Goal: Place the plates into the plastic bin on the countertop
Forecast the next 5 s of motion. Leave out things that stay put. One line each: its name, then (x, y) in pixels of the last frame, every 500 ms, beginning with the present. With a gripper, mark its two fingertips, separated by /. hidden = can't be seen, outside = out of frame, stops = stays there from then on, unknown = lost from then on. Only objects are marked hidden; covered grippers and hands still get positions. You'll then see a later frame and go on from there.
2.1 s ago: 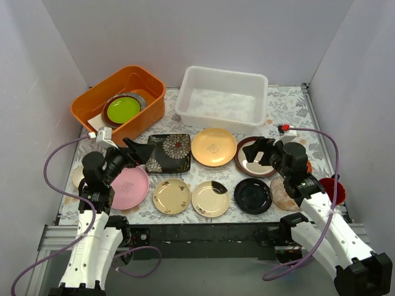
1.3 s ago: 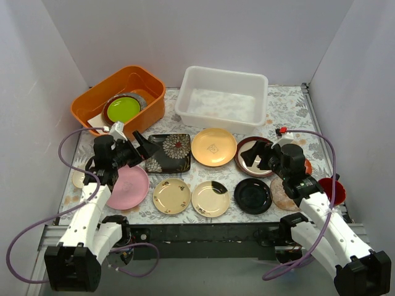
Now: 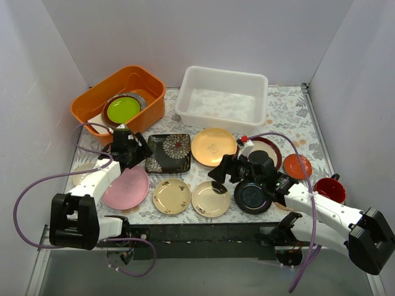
black square floral plate: (169, 153) (169, 153) (169, 153) (175, 147) (173, 151) (171, 160) (170, 163) (170, 163) (170, 163) (171, 162) (171, 160)
yellow round plate: (214, 147) (214, 147) (214, 147) (220, 147) stops
robot's left gripper: (140, 160)/(153, 152) (141, 163)/(154, 156) (147, 158)/(154, 154) (154, 153)/(156, 152) (152, 158)/(153, 157) (151, 164)/(152, 163) (150, 166)/(151, 166) (150, 166)/(151, 166) (150, 167)/(151, 166) (150, 164)/(152, 163) (152, 161)/(156, 158)
robot's right gripper: (209, 173)/(222, 170) (206, 173)/(219, 169) (205, 174)/(218, 170) (205, 175)/(218, 171) (203, 175)/(215, 172) (197, 180)/(208, 177) (189, 179)/(201, 177) (185, 173)/(197, 173) (183, 175)/(194, 176) stops

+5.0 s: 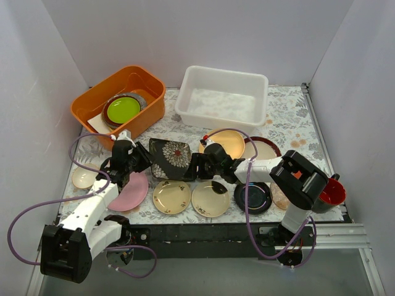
black square floral plate: (171, 160) (173, 158) (174, 158) (174, 160) (174, 150) (177, 146) (178, 143) (183, 141) (196, 131) (208, 111) (219, 88)
robot's left gripper: (152, 160)/(156, 158) (155, 160)/(161, 156) (157, 161)/(158, 161) (156, 165)/(158, 165) (153, 154)/(154, 153) (155, 150)/(156, 150) (157, 146)/(158, 146) (154, 144)/(162, 140) (150, 141)/(165, 135) (150, 144)/(166, 137) (153, 152)/(168, 145)
robot's right gripper: (184, 176)/(194, 176) (184, 176)/(194, 176) (186, 175)/(195, 175) (185, 176)/(196, 175) (185, 164)/(195, 164) (191, 155)/(195, 156) (194, 152)/(194, 152) (201, 146)/(201, 146) (215, 143)/(215, 143) (227, 113)/(227, 113) (236, 97)/(236, 97)

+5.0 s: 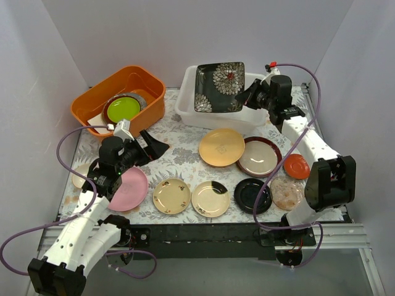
black square floral plate: (219, 88) (223, 91) (224, 95) (222, 98) (222, 101) (219, 103) stops
robot's left gripper: (153, 152)/(168, 145) (154, 159)/(169, 151) (155, 159)/(169, 151) (155, 161)/(169, 153) (155, 161)/(169, 153) (155, 161)/(169, 153) (155, 161)/(169, 154) (154, 161)/(169, 155) (156, 163)/(171, 158) (159, 166)/(174, 159) (164, 170)/(179, 163)
robot's right gripper: (236, 96)/(236, 96) (239, 99)/(239, 99) (239, 101)/(239, 101) (236, 107)/(236, 107) (236, 110)/(236, 111) (231, 89)/(238, 93) (232, 91)/(239, 96) (243, 73)/(251, 78) (259, 94)/(270, 101) (255, 133)/(268, 137) (249, 157)/(262, 161)

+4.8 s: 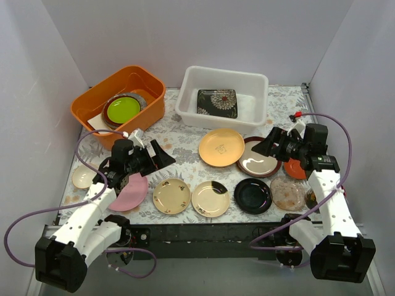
yellow round plate: (222, 147) (222, 147) (222, 147) (222, 147) (222, 147) (222, 147) (221, 147) (221, 147) (220, 146) (220, 136) (220, 120)
robot's left gripper: (160, 167)/(175, 160) (172, 171)/(187, 164) (181, 167)/(197, 160) (185, 168)/(200, 160) (187, 169)/(202, 161) (185, 169)/(201, 161) (185, 170)/(200, 162) stops
robot's right gripper: (252, 148)/(265, 151) (247, 163)/(260, 167) (252, 164)/(266, 169) (262, 146)/(279, 151) (261, 150)/(262, 150) (246, 157)/(246, 157) (241, 154)/(246, 157) (239, 150)/(243, 152) (241, 153)/(241, 153) (243, 143)/(243, 143) (243, 122)/(243, 122)

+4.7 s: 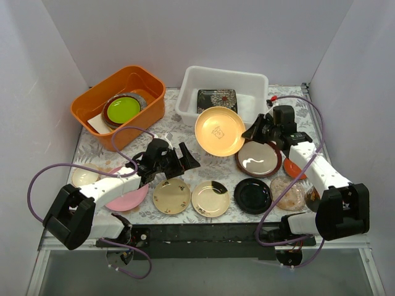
yellow round plate: (220, 131) (220, 110) (219, 92) (216, 89) (215, 96) (216, 98) (216, 101) stops
robot's left gripper: (184, 172)/(200, 165) (183, 172)/(199, 165) (182, 175)/(197, 167) (182, 175)/(198, 167) (184, 176)/(200, 169) (187, 177)/(202, 170) (195, 176)/(212, 170) (208, 174)/(225, 168) (223, 174)/(237, 168) (232, 171)/(241, 166) (239, 170)/(245, 166)
robot's right gripper: (243, 135)/(243, 135) (243, 109)/(243, 109) (243, 95)/(243, 95) (238, 93)/(238, 93) (236, 99)/(236, 99) (236, 101)/(238, 102) (233, 97)/(240, 100) (243, 89)/(254, 92) (258, 104)/(269, 108) (259, 113)/(271, 117) (261, 113)/(273, 117)

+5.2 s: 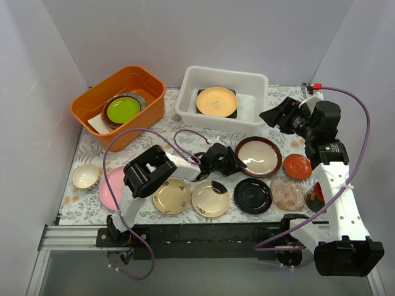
red-rimmed cream plate: (258, 157) (260, 158) (261, 160) (255, 162) (252, 161) (254, 153) (252, 153) (254, 154) (252, 152) stops
robot's left gripper: (241, 169)/(245, 166) (242, 169)/(244, 168) (242, 169)/(244, 168) (235, 169)/(237, 168) (233, 168)/(234, 167) (233, 160)/(234, 159) (231, 161)/(232, 159) (232, 162)/(233, 161) (231, 161)/(232, 159) stops
robot's right gripper: (261, 113)/(273, 118) (260, 118)/(272, 122) (259, 123)/(271, 127) (259, 127)/(271, 130) (258, 135)/(270, 138) (263, 145)/(276, 149) (268, 144)/(283, 149) (265, 146)/(276, 150) (269, 146)/(275, 148) (265, 146)/(273, 148) (262, 148)/(269, 150)

